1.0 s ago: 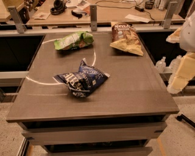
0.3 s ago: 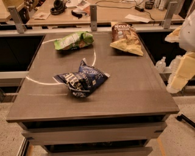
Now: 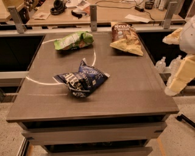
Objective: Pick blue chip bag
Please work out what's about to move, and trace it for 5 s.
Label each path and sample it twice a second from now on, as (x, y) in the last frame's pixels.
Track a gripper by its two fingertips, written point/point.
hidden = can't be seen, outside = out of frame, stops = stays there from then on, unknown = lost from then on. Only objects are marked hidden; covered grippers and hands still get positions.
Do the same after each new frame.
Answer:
blue chip bag: (83, 80) (83, 80) (83, 80) (83, 80) (83, 80) (83, 80) (83, 80) (83, 80) (83, 80) (82, 80) (78, 81)
robot gripper: (163, 41)/(168, 93) (152, 42)/(159, 98) (138, 43)/(145, 101) (125, 44)/(125, 103) (104, 44)/(99, 98) (103, 46)/(97, 100) (99, 48)/(94, 101) (93, 51)/(89, 101) (88, 56)/(85, 103) (82, 63)/(80, 99) (77, 70)/(76, 94)

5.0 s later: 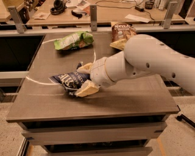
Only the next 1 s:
blue chip bag: (78, 81) (77, 79) (78, 72)
robot gripper: (77, 70)/(76, 94) (78, 70)/(76, 89) (79, 62)/(76, 80)

